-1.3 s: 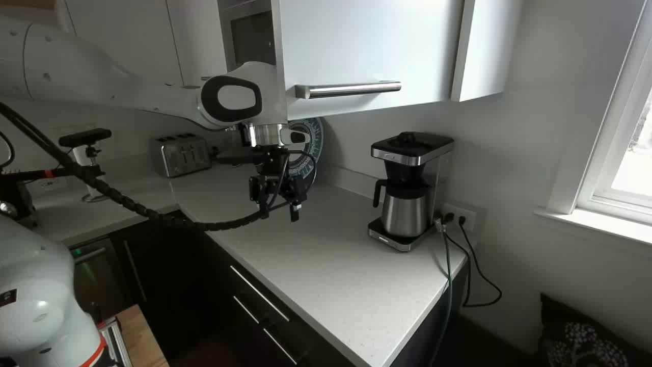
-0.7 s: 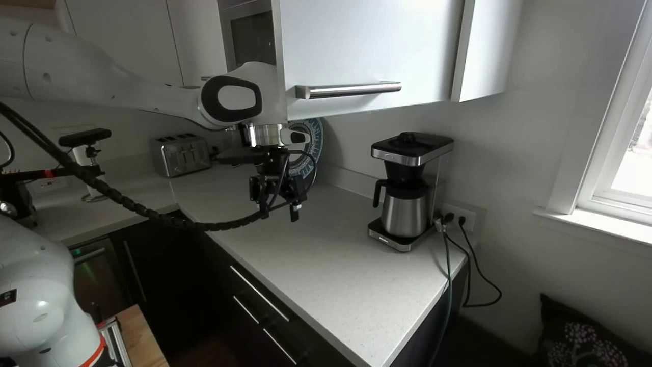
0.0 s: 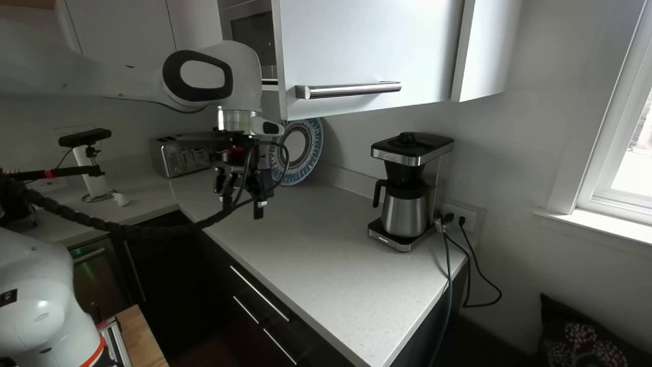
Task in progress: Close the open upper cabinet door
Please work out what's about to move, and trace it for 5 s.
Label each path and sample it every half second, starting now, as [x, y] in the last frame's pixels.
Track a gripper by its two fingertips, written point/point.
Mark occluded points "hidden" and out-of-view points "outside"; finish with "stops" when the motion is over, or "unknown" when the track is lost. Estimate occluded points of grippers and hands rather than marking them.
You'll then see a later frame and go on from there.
gripper: [259, 219]/[230, 214] [226, 242]/[198, 229] [210, 259]/[185, 238] [208, 261]/[182, 239] [207, 267]/[184, 239] [219, 256]/[199, 220] [252, 228]/[231, 188] [269, 233]/[248, 185] [282, 218]/[261, 164] [298, 188]/[275, 135] [305, 157]/[294, 132]

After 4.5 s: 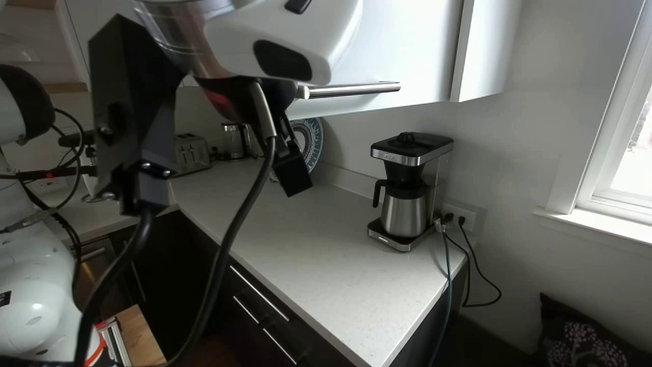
white cabinet door with metal handle: [368, 54] [368, 54] [368, 54] [368, 54] [367, 54] [362, 54] [355, 53] [356, 51] [362, 49] [376, 48] [388, 48]
gripper: [297, 190]/[274, 137] [305, 160]/[293, 132] [294, 120]/[294, 120] [295, 107]/[295, 107] [296, 106]/[296, 105] [286, 103]/[286, 103] [272, 99]/[272, 99] [265, 82]/[265, 82] [326, 34]/[326, 34] [323, 56]/[323, 55] [317, 62]/[305, 47]

